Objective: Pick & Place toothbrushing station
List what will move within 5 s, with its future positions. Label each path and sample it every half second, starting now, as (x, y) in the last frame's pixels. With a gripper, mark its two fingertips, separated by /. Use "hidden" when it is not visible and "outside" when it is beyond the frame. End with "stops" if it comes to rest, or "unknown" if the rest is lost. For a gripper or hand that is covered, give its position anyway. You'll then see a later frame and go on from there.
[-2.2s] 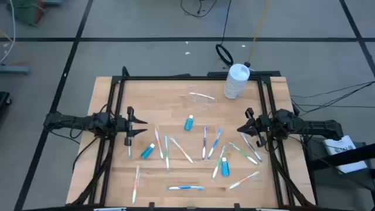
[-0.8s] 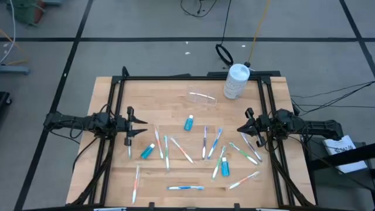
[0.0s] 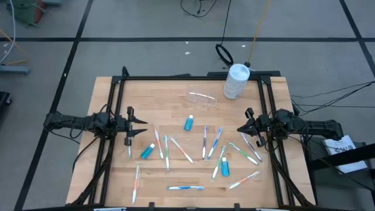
green and white toothbrush: (129, 144) (129, 144) (129, 144) (129, 144) (129, 144) (129, 144) (129, 144) (132, 142) (140, 138) (147, 134) (170, 113)
robot's left gripper: (148, 124)/(148, 130) (147, 122)/(147, 128) (142, 115)/(141, 121) (145, 111)/(146, 114) (144, 119)/(147, 123) (129, 134)/(134, 136) (124, 135)/(130, 135) (126, 136)/(131, 136) (131, 135)/(132, 135) (150, 120)/(151, 121) (188, 109)/(188, 109)

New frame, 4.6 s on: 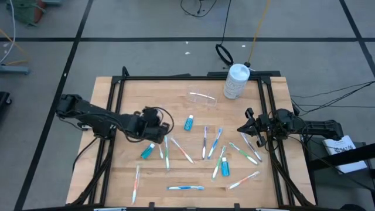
green and white toothbrush: (149, 132) (177, 106) (193, 88) (192, 83) (194, 87) (196, 86) stops
robot's left gripper: (160, 116)/(160, 116) (195, 109)/(195, 109) (193, 77)/(194, 77) (193, 81)/(194, 82) (193, 82)/(194, 83) (192, 84)/(196, 87) (187, 88)/(192, 94) (158, 105)/(161, 110) (152, 121)/(155, 125) (157, 128)/(160, 132) (160, 123)/(163, 128)
robot's right gripper: (236, 131)/(236, 131) (236, 131)/(236, 131) (236, 131)/(236, 131) (236, 131)/(236, 131) (236, 131)/(236, 131) (236, 131)/(236, 131) (236, 132)/(236, 131) (235, 127)/(235, 127) (234, 121)/(234, 121) (234, 106)/(234, 105) (209, 110)/(211, 108)

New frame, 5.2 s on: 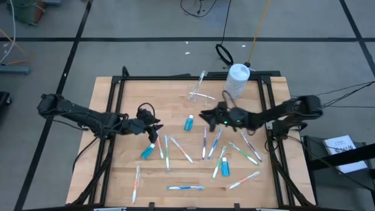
small blue toothpaste tube: (189, 123) (189, 123) (189, 123) (189, 123) (191, 125) (192, 127) (193, 130) (195, 131) (195, 131) (196, 126) (200, 112)
robot's right gripper: (199, 114)/(200, 112) (182, 125)/(182, 120) (189, 125)/(188, 119) (189, 130)/(187, 121) (192, 131)/(189, 123) (193, 134)/(191, 128) (195, 133)/(193, 126) (200, 133)/(198, 125) (200, 133)/(199, 126) (199, 132)/(199, 128) (200, 127)/(199, 124)

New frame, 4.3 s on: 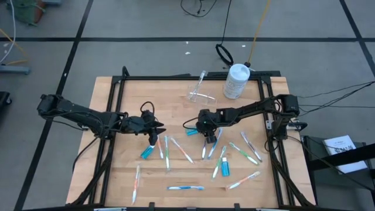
small blue toothpaste tube: (195, 131) (198, 118) (202, 104) (206, 91) hidden hidden hidden hidden hidden (201, 93) (201, 93)
robot's right gripper: (200, 133)/(199, 127) (199, 131)/(198, 128) (207, 104)/(206, 101) (212, 85)/(209, 84) (207, 85)/(205, 84) (207, 87)/(204, 86) (205, 90)/(202, 89) (206, 90)/(203, 89) (208, 88)/(204, 87) (207, 86)/(203, 83) (205, 87)/(203, 84)

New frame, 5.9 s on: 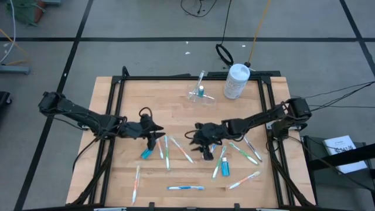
purple and white toothbrush: (205, 142) (205, 142) (205, 142) (205, 142) (205, 142) (205, 141) (207, 132) (210, 102) (215, 86) (213, 89) (214, 92)
robot's left gripper: (164, 129)/(166, 134) (167, 128)/(168, 133) (169, 123)/(170, 128) stops
robot's right gripper: (191, 151)/(190, 146) (212, 144)/(213, 139) (207, 136)/(209, 133) (207, 130)/(210, 127) (205, 129)/(208, 127) (204, 127)/(205, 127) (201, 119)/(201, 119) (210, 88)/(210, 88) (215, 75)/(215, 75) (210, 82)/(210, 82) (215, 85)/(215, 85)

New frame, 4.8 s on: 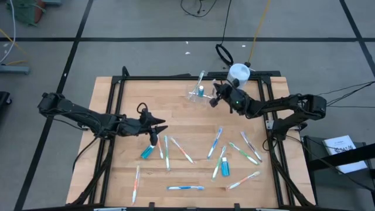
orange and white toothbrush: (159, 142) (159, 142) (159, 142) (159, 142) (159, 142) (159, 142) hidden (187, 116) (192, 95) (193, 84) (192, 87)
robot's left gripper: (166, 122)/(168, 127) (165, 124)/(167, 128) (163, 135)/(164, 140) (164, 148)/(164, 153) (164, 150)/(161, 155) (162, 150)/(159, 154) (162, 149)/(162, 149) (186, 122)/(186, 123) (195, 87)/(195, 88) (197, 78)/(198, 79) (191, 81)/(193, 82)
robot's right gripper: (213, 84)/(213, 83) (213, 89)/(215, 88) (216, 92)/(221, 88) (219, 95)/(224, 91) stops

